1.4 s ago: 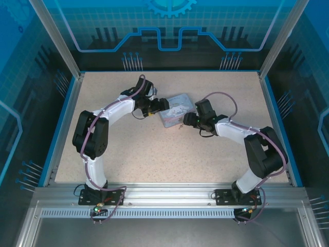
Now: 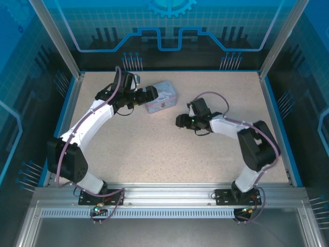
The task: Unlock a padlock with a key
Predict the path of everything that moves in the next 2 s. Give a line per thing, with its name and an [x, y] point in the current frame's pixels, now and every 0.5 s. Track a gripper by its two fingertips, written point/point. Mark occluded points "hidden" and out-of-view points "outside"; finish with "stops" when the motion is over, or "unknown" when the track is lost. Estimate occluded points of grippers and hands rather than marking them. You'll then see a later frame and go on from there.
robot's left gripper: [138, 99]/[154, 94] [127, 103]/[144, 99] [102, 115]/[121, 112] [100, 118]/[117, 116] [103, 116]/[121, 114]
robot's right gripper: [179, 121]/[187, 123] [204, 113]/[220, 117] [225, 110]/[244, 114] [219, 117]/[236, 118] [215, 115]/[233, 114]

